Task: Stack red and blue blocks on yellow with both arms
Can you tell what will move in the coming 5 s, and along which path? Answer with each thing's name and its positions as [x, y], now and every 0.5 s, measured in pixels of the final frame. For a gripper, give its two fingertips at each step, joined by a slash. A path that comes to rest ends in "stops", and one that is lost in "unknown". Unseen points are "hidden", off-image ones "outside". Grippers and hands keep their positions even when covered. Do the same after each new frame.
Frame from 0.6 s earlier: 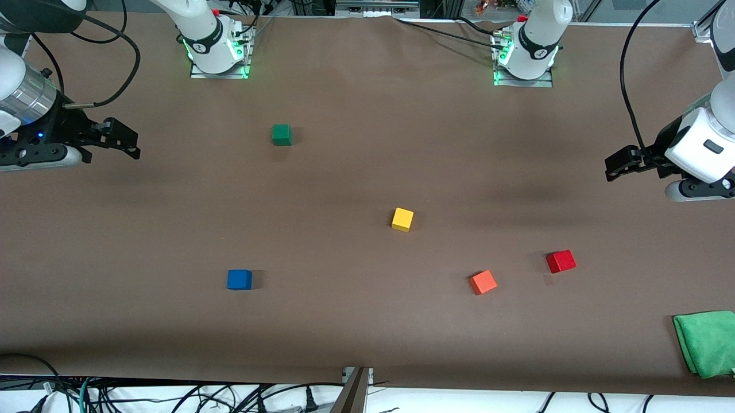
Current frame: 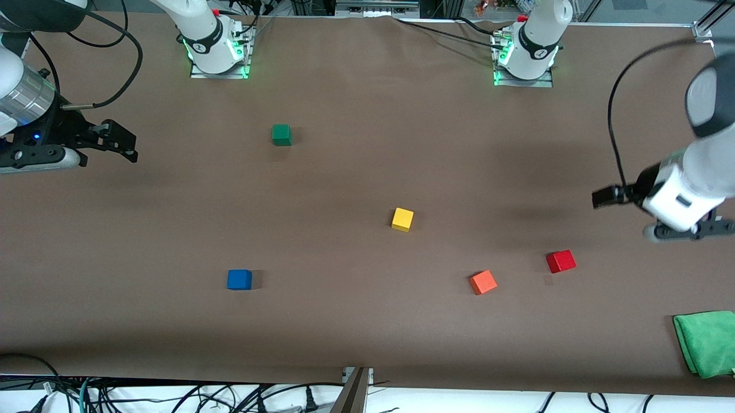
red block: [560, 262] [560, 262] [560, 262] [559, 261] [523, 256] [484, 246] [428, 217] [403, 212] [403, 212] [403, 212] hidden
blue block: [239, 279] [239, 279] [239, 279] [239, 279] [239, 279] [239, 279] [239, 279] [239, 278] [243, 265] [274, 247] [316, 231]
robot's left gripper: [596, 203]/[638, 200] [564, 248]/[597, 244] [547, 256]/[576, 252] [550, 260]/[572, 255] [540, 261]/[557, 258] [468, 237]/[487, 237] [412, 210]/[431, 215] [395, 204]/[413, 209] [395, 204]/[413, 210] [391, 205]/[416, 213] [420, 232]/[456, 238]
robot's right gripper: [87, 163]/[134, 159] [91, 172]/[137, 169] [112, 199]/[156, 195] [158, 219]/[197, 213] [192, 257]/[226, 253] [210, 275]/[242, 272] [220, 286]/[249, 285] [227, 287]/[245, 286] [233, 274]/[251, 272] [260, 255]/[280, 256] [293, 239]/[313, 243]

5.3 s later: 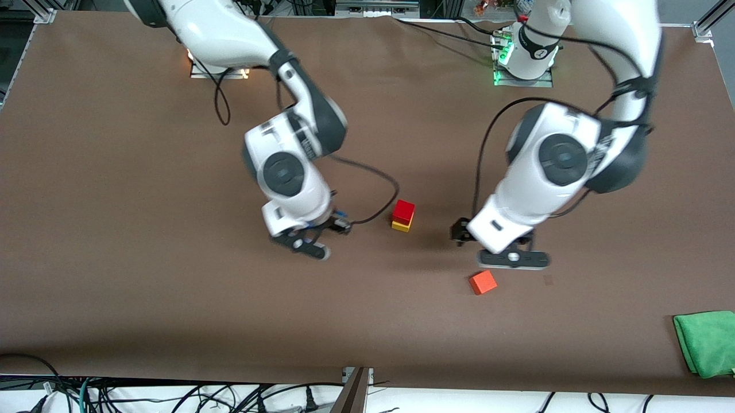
blue block: [338, 221] [383, 202] [407, 195] [406, 201] [404, 208] stops
robot's left gripper: [459, 242]/[498, 244] [560, 211]/[607, 214] [617, 163]/[667, 162] [610, 167]/[658, 166] stops
robot's right gripper: [319, 224]/[338, 231] [388, 190]/[405, 199] [393, 201]/[410, 209] [392, 210]/[409, 217] [392, 211]/[410, 218] [386, 206]/[416, 218] [361, 207]/[393, 221] [253, 217]/[288, 232] [140, 170]/[179, 177] [116, 152]/[157, 155] [102, 140]/[144, 142]

